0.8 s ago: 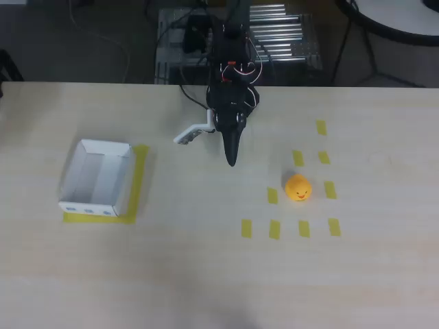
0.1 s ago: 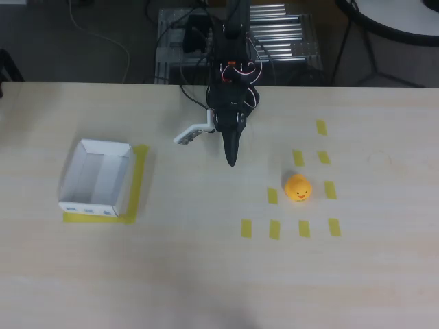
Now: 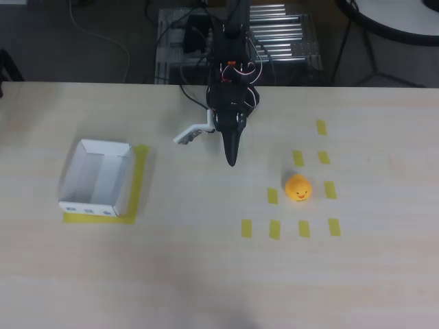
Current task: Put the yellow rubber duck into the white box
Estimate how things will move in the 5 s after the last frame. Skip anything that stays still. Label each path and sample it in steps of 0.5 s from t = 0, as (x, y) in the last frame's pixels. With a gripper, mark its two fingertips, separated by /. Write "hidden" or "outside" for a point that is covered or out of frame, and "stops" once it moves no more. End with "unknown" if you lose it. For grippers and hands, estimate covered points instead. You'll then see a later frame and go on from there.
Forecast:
gripper: (232, 167)/(232, 167) (232, 167)/(232, 167) (232, 167)/(232, 167) (232, 167)/(232, 167) (232, 167)/(232, 167) (232, 167)/(232, 167) (239, 158)/(239, 158) (271, 162)/(290, 172) (283, 171)/(316, 189) (290, 178)/(322, 196) (291, 185)/(301, 191)

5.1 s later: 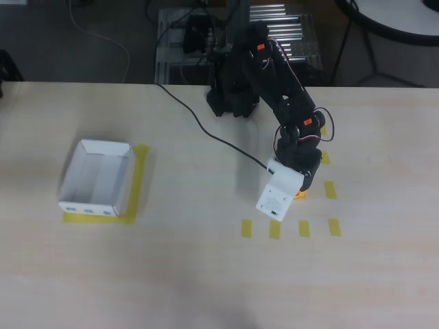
yellow rubber duck: (295, 186) (298, 191) (157, 137) (89, 152) (98, 164) (98, 168) (96, 175) stops
gripper: (291, 185)/(298, 189) (293, 188)/(299, 191) (158, 132)/(156, 131) (83, 147)/(78, 148) (99, 160)/(94, 162) (97, 163)/(93, 165) (96, 164)/(86, 169) (102, 165)/(99, 167) (217, 119)/(217, 119) (238, 159)/(238, 159) (234, 162)/(234, 162)

